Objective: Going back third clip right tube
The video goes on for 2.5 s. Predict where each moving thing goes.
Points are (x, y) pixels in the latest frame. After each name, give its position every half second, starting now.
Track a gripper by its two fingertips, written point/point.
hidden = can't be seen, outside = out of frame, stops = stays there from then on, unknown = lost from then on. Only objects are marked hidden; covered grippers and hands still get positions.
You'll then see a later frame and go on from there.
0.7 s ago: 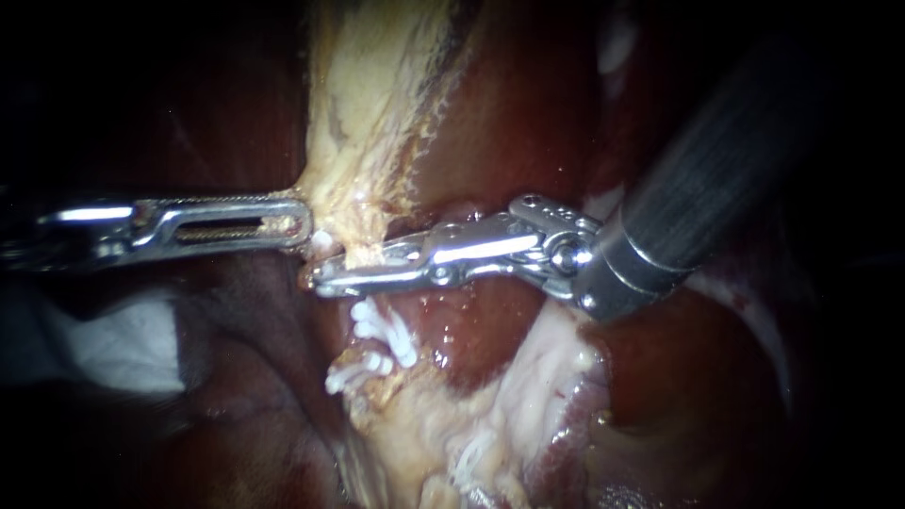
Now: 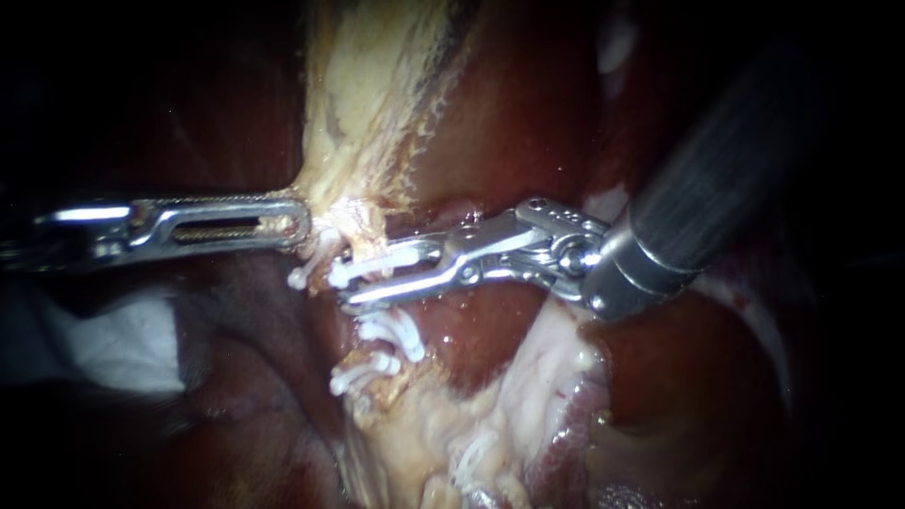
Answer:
white surgical clip: (366, 266) (375, 262) (371, 261) (370, 260) (387, 260) (421, 260)
yellowish gallbladder with tubes: (378, 116) (376, 116) (374, 116) (373, 116) (384, 116) (406, 118)
white surgical clip: (394, 325) (393, 319) (389, 317) (387, 317) (401, 316) (424, 317)
white surgical clip: (387, 338) (391, 335) (390, 337) (389, 338) (402, 337) (422, 338)
white surgical clip: (365, 372) (368, 374) (368, 375) (368, 375) (376, 374) (390, 373)
white surgical clip: (312, 262) (313, 266) (311, 266) (310, 266) (332, 268) (370, 267)
left gripper: (305, 211)/(310, 229) (305, 214)/(309, 232) (304, 215)/(308, 232) (303, 215)/(307, 232) (324, 217)/(328, 234) (365, 220)/(370, 236)
right gripper: (331, 264)/(344, 303) (366, 241)/(368, 300) (435, 238)/(447, 315) (523, 244)/(535, 332) (544, 241)/(559, 335) (554, 244)/(571, 339)

